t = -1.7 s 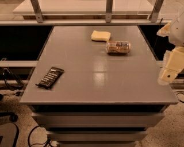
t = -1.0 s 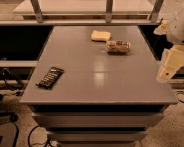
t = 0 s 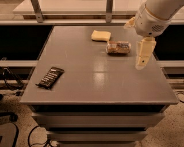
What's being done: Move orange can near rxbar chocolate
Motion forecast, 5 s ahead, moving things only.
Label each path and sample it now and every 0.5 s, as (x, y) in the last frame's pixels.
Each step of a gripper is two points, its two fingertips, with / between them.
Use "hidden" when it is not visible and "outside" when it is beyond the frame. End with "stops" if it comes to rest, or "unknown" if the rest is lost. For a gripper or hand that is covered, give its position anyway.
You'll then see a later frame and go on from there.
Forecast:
orange can: (118, 47) (118, 47) (118, 47) (118, 47) (118, 47) (118, 47) (118, 47) (117, 46) (116, 45) (114, 45) (107, 48)
robot gripper: (139, 67)/(125, 27) (131, 64)/(117, 27) (123, 61)/(109, 27) (119, 60)/(108, 30) (119, 59)/(110, 31) (120, 57)/(113, 31) (120, 55)/(115, 33) (119, 51)/(116, 39) (119, 50)/(115, 39) (118, 50)/(112, 39) (112, 53)/(105, 41)

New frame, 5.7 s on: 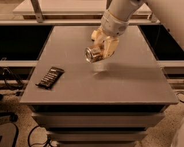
orange can: (99, 52) (87, 58) (76, 63) (65, 68) (62, 69) (60, 69) (61, 68) (62, 67) (63, 67) (63, 67) (65, 67)
robot gripper: (106, 57)/(96, 44) (95, 61)/(83, 50) (85, 65)/(71, 56) (75, 69)/(60, 61) (72, 70)/(56, 62) (70, 70)/(54, 62) (71, 69)/(55, 61) (72, 68)/(56, 60) (72, 68)/(57, 60) (73, 68)/(58, 60) (74, 68)/(59, 60)

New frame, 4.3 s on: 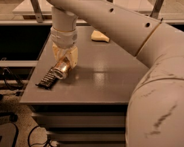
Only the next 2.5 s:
orange can: (63, 67) (64, 67) (65, 67) (64, 66) (68, 68) (68, 68)
robot gripper: (73, 68)/(57, 60) (74, 68)/(59, 60) (75, 68)/(60, 61) (73, 68)/(58, 60) (80, 69)/(51, 56) (85, 69)/(48, 53)

